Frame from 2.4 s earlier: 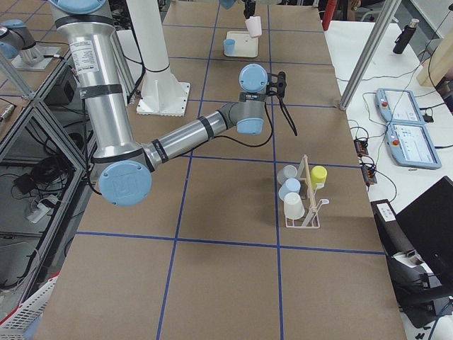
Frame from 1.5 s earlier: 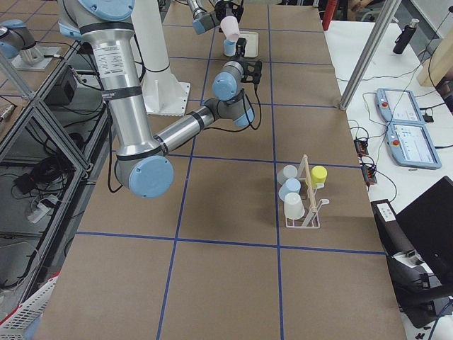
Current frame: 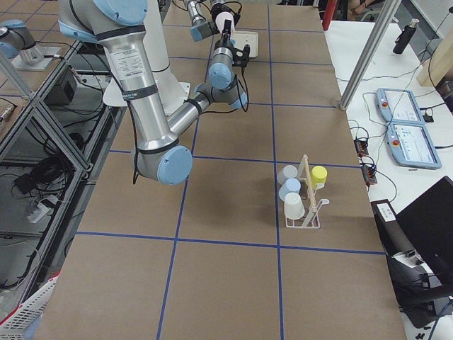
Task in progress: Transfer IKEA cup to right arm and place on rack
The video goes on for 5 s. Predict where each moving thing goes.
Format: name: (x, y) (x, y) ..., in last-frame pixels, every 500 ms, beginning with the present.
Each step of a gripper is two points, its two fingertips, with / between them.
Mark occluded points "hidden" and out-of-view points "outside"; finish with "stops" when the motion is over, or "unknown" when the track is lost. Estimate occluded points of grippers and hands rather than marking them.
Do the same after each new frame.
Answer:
pink cup: (224, 22) (223, 23) (221, 24) (221, 24) (221, 25) (222, 25) (255, 55) (288, 84) (322, 114) (333, 148) (338, 174)
robot's left gripper: (222, 29)/(222, 29) (218, 30)/(218, 30) (217, 30)/(217, 30) (217, 30)/(217, 30) (217, 31)/(218, 30) (225, 35)/(233, 19) (249, 33)/(256, 19) (266, 30)/(269, 24) (270, 26)/(271, 25) stops
robot's right gripper: (228, 22)/(225, 42) (228, 21)/(225, 41) (226, 20)/(223, 40) (225, 20)/(223, 38) (225, 21)/(223, 36) (228, 23)/(226, 37) (256, 39)/(256, 54) (291, 67)/(293, 82) (324, 104)/(327, 118) (345, 143)/(352, 157) (340, 165)/(347, 179)

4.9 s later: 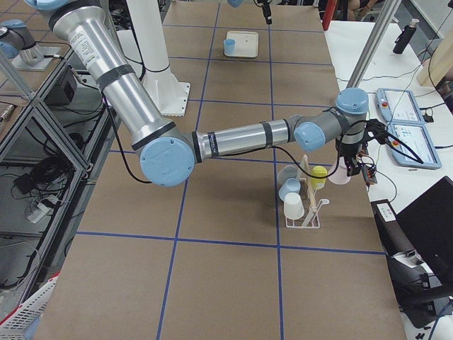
pink cup: (340, 172) (333, 180) (328, 185) (324, 185) (320, 184) (318, 185) (319, 189) stops
robot's left gripper: (269, 24)/(271, 24) (269, 24)/(270, 24) (269, 24)/(270, 24) (269, 24)/(270, 24) (269, 24)/(270, 24) (268, 24)/(270, 24) (267, 24)/(269, 25) (260, 26)/(260, 29) (243, 31)/(244, 36) (234, 34)/(234, 40) (230, 37)/(230, 42)
robot's right gripper: (342, 161)/(349, 175) (336, 171)/(343, 185) (331, 174)/(337, 189) (324, 177)/(330, 191) (320, 176)/(326, 190) (317, 174)/(323, 187) (316, 170)/(325, 189) (320, 163)/(329, 182) (320, 157)/(328, 177) (310, 152)/(317, 172) (296, 152)/(301, 172)

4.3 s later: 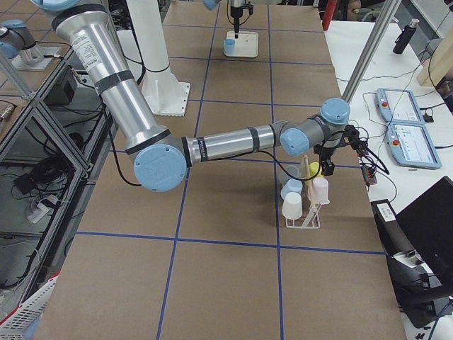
light blue cup: (229, 47) (229, 47) (228, 47) (229, 48) (233, 48) (237, 46) (243, 40) (244, 33) (239, 23) (233, 14) (231, 12)
robot's left gripper: (236, 33)/(236, 38) (231, 36)/(231, 42) (230, 39)/(229, 43) (228, 43)/(228, 43) (232, 44)/(232, 44) (238, 47)/(238, 47) (242, 46)/(242, 46) (243, 33)/(243, 32) (233, 22)/(234, 22) (229, 19)/(230, 18) (227, 17)/(228, 16)
robot's right gripper: (316, 153)/(322, 173) (303, 152)/(308, 172) (285, 150)/(289, 170) (275, 133)/(277, 154) (272, 107)/(271, 127) (266, 78)/(263, 98) (247, 56)/(244, 76) (234, 30)/(230, 50) (231, 21)/(227, 41) (230, 11)/(227, 32) (230, 6)/(228, 27)

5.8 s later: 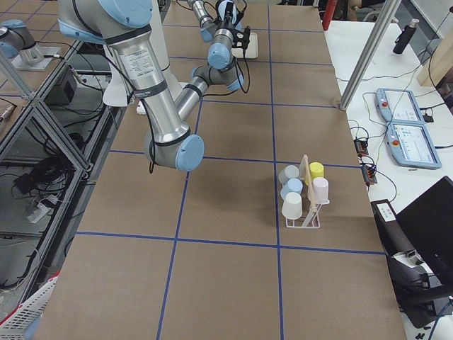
light blue cup: (227, 12) (227, 12) (226, 12) (227, 14) (238, 21) (266, 50) (293, 71) (310, 101) (320, 136) (329, 168) (330, 179)
robot's left gripper: (223, 18)/(223, 17) (223, 17)/(223, 17) (220, 22)/(226, 13) (218, 24)/(229, 7) (227, 23)/(238, 5) (244, 26)/(253, 9) (257, 32)/(262, 18) (263, 34)/(267, 26) (269, 30)/(272, 28) (268, 21)/(269, 26) (266, 19)/(267, 25)
robot's right gripper: (231, 5)/(229, 26) (231, 6)/(229, 25) (230, 8)/(229, 23) (229, 9)/(229, 24) (237, 16)/(237, 31) (263, 44)/(265, 59) (291, 65)/(294, 80) (310, 89)/(315, 103) (320, 124)/(328, 138) (328, 157)/(336, 172) (338, 171)/(345, 186)

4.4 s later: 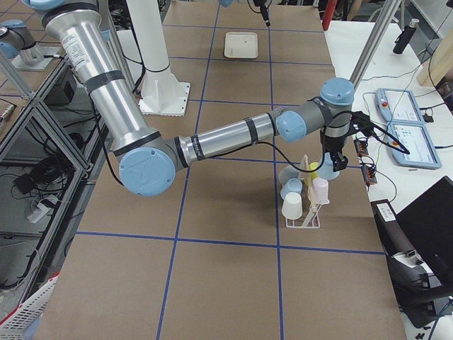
light blue cup: (328, 167) (330, 178) (331, 188) (329, 196) (325, 200) (323, 204) (323, 208) stops
robot's left gripper: (269, 21)/(269, 26) (266, 19)/(267, 25) (266, 20)/(266, 26) (266, 20)/(266, 26) (266, 20)/(267, 26) (266, 20)/(266, 26) (264, 16)/(263, 23) (260, 6)/(258, 13) outside/(256, 3) outside/(258, 0) outside
robot's right gripper: (327, 155)/(335, 169) (337, 170)/(345, 184) (335, 178)/(342, 193) (331, 185)/(337, 200) (327, 189)/(332, 204) (323, 190)/(330, 210) (326, 189)/(333, 209) (318, 189)/(324, 211) (300, 194)/(303, 217) (285, 202)/(289, 226) (285, 191)/(288, 214)

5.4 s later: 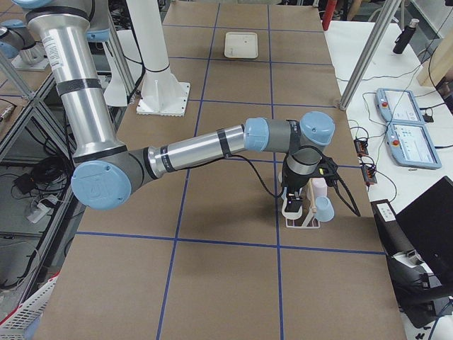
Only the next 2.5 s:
robot's right gripper: (284, 187)/(288, 210) (286, 182)/(290, 205) (285, 179)/(290, 202) (281, 181)/(286, 205) (275, 189)/(278, 212) (268, 198)/(271, 222)

